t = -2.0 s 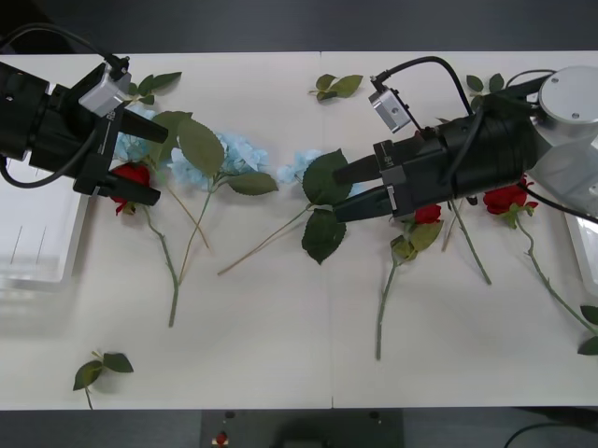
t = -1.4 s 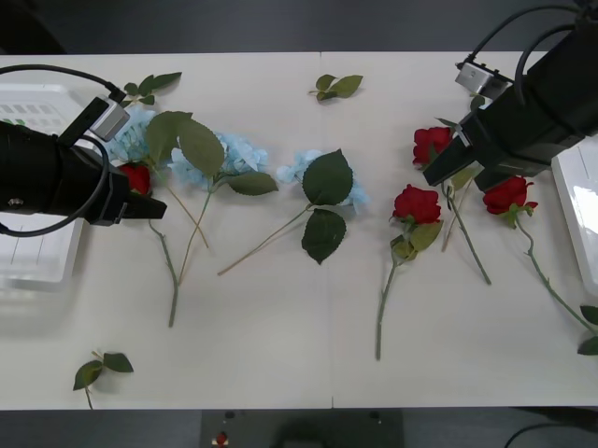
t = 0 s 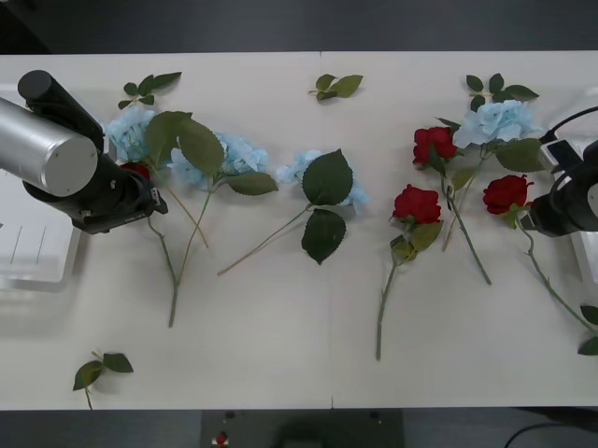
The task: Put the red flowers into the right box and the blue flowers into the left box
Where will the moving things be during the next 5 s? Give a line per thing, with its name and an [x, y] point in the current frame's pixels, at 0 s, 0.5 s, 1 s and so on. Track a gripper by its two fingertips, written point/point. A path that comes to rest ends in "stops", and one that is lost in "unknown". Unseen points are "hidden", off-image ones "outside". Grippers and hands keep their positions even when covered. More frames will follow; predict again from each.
red rose: [145, 226] [145, 226] [145, 226] [145, 226] [145, 226] [143, 226] [131, 201] [117, 164] [167, 128] [243, 94] [312, 72]
red rose: [529, 233] [529, 233] [529, 233] [531, 233] [544, 215] [580, 134] hidden hidden hidden [596, 169] hidden
robot's left gripper: [163, 209]/[112, 226] [162, 217]/[113, 233] [175, 233]/[126, 246] [175, 234]/[129, 246] [170, 236]/[144, 244] [156, 240]/[156, 240] [148, 222]/[148, 222] [119, 188]/[119, 188] [173, 158]/[173, 158] [264, 132]/[264, 132] [333, 105]/[333, 105]
robot's right gripper: [528, 225]/[583, 207] [516, 232]/[569, 217] [508, 244]/[557, 226] [529, 239]/[542, 234] [536, 238]/[536, 238] [560, 182]/[561, 182] outside outside outside outside [571, 171]/outside

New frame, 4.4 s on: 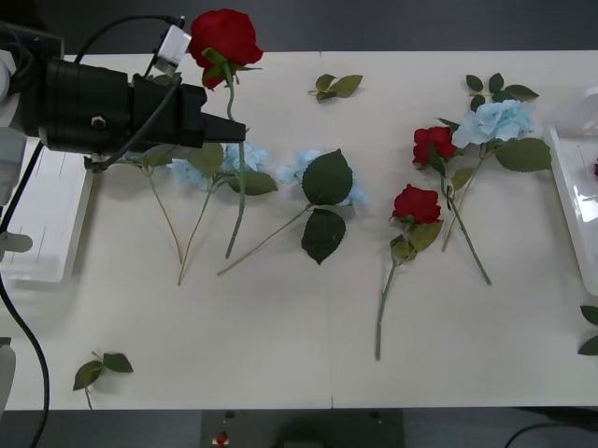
red rose: [230, 98] [298, 76] [326, 65] [327, 65] [326, 65] [326, 65] [326, 65] [326, 65] [326, 65] [323, 72] [326, 72]
robot's left gripper: [243, 133]/[242, 133] [327, 114]/[327, 114] [340, 98]/[340, 98] [340, 98]/[340, 98] [340, 98]/[339, 98] [340, 98]/[339, 98] [340, 98]/[339, 98] [340, 98]/[339, 98] [340, 98]/[339, 98] [345, 93]/[334, 100] [356, 86]/[326, 105]
robot's right gripper: outside outside [500, 180]/[527, 181] [459, 174]/[471, 168] [414, 177]/[412, 161] [353, 198]/[350, 180] [303, 202]/[307, 181] [283, 193]/[290, 175] [287, 181]/[288, 180] stops

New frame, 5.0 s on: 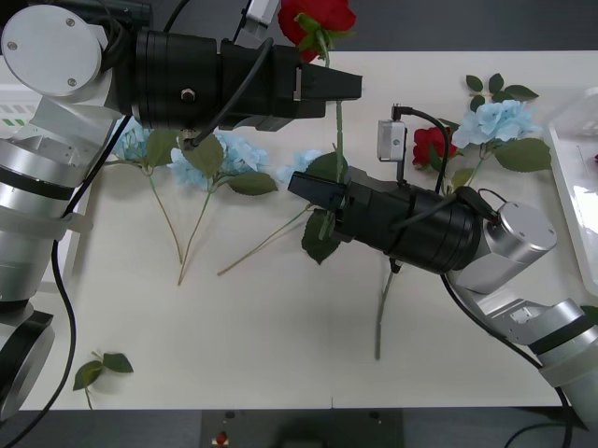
red rose: [326, 72] [372, 78] [466, 79] [560, 80] hidden hidden hidden hidden hidden hidden hidden
blue hydrangea: [144, 161] [144, 161] [144, 161] [144, 161] [144, 161] [144, 161] [144, 161] [145, 161] [154, 152] [136, 106] [39, 62]
robot's left gripper: [356, 86]/[326, 105] [326, 73]/[299, 94] [199, 120]/[168, 127] [163, 149]/[117, 162] [157, 178]/[106, 195] [164, 181]/[114, 196] [182, 192]/[133, 203] [171, 199]/[150, 203] [161, 201]/[161, 201] [131, 154]/[131, 154] [28, 115]/[28, 115]
robot's right gripper: [289, 177]/[289, 177] [349, 166]/[349, 165] [499, 155]/[500, 155] outside outside outside outside outside outside [539, 174]/[582, 188] [496, 166]/[536, 186]

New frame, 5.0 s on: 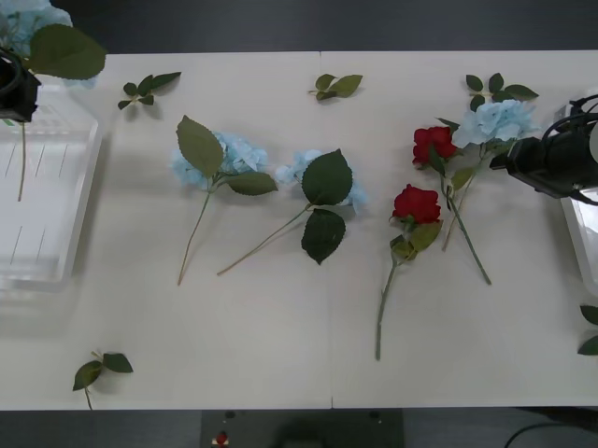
red rose with leaves: [448, 182] [448, 182] [448, 182] [448, 182] [457, 177] [469, 171] [468, 176] stops
blue hydrangea: [39, 62] [4, 103] [7, 126] [11, 149] [11, 155] stops
blue hydrangea: [218, 176] [218, 176] [218, 176] [218, 176] [218, 176] [218, 176] [218, 176] [218, 176] [218, 176] [215, 169] [167, 124]
blue hydrangea: [493, 149] [493, 149] [492, 150] [490, 151] [524, 134] [566, 113] [558, 88] [492, 75] [436, 51] [370, 46] [343, 43]
robot's left gripper: [28, 115]/[28, 115] outside outside outside [54, 154]/[2, 144] [155, 183]/[120, 166] [198, 202]/[164, 182] [216, 220]/[183, 196] [219, 225]/[196, 209] [205, 216]/[205, 216] [150, 167]/[150, 166]
robot's right gripper: [496, 166]/[536, 186] [468, 154]/[504, 177] [462, 164]/[493, 181] [471, 173]/[477, 176] [480, 170]/[480, 170] [559, 148]/[559, 148] [563, 115]/[564, 115] [468, 119]/[468, 119] [396, 80]/[396, 81] [326, 72]/[326, 72] [306, 73]/[306, 74]

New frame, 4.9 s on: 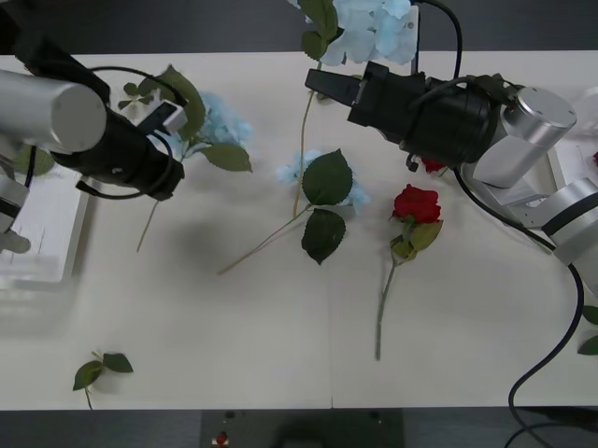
blue hydrangea: [192, 137] [65, 71] [22, 94] [8, 111] [13, 126] [19, 140] [30, 146] [42, 153] [49, 157] stops
blue hydrangea: [345, 43] [335, 41] [333, 42] [330, 42] [327, 43] [323, 43] [323, 43] [322, 43] [320, 42] [318, 41] [315, 40]
robot's left gripper: [171, 180]/[171, 179] [48, 119]/[48, 118] outside outside [6, 178]/outside [18, 152]/outside [67, 162]/[62, 147] [136, 180]/[148, 164] [225, 189]/[229, 168] [258, 193]/[260, 173] [280, 186]/[280, 183]
robot's right gripper: [306, 74]/[306, 74] [297, 70]/[297, 70] [293, 70]/[293, 70] [293, 70]/[293, 70] [286, 71]/[286, 71] [285, 71]/[285, 71] [285, 71]/[285, 71] [284, 71]/[284, 71] [277, 71]/[277, 71] stops

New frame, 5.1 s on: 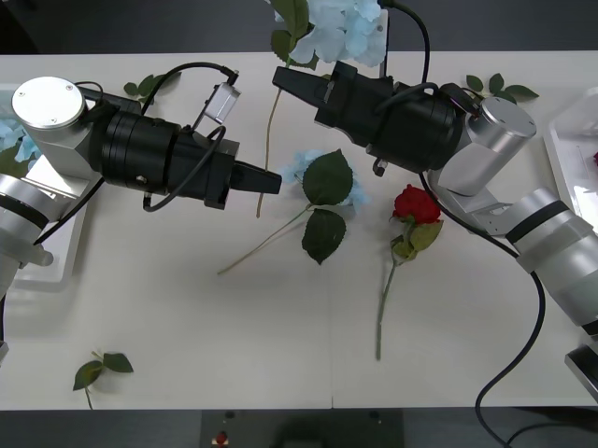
blue hydrangea: [315, 40] [303, 39] [278, 39] [192, 25] [67, 21] hidden hidden [4, 102] [4, 124] [4, 129] hidden
robot's left gripper: [280, 184]/[280, 184] [280, 184]/[280, 184] [244, 177]/[244, 177] [150, 136]/[150, 136] [25, 112]/[25, 112] outside outside outside outside [20, 180]/outside [154, 206]/[110, 182]
robot's right gripper: [274, 71]/[274, 71] [272, 68]/[275, 74] [269, 66]/[278, 75] [296, 108]/[310, 116] [400, 159]/[429, 149] [470, 165]/[500, 132] [476, 178]/[507, 144] [466, 188]/[494, 152] [463, 197]/[490, 163] [470, 204]/[496, 170] [477, 208]/[499, 179]

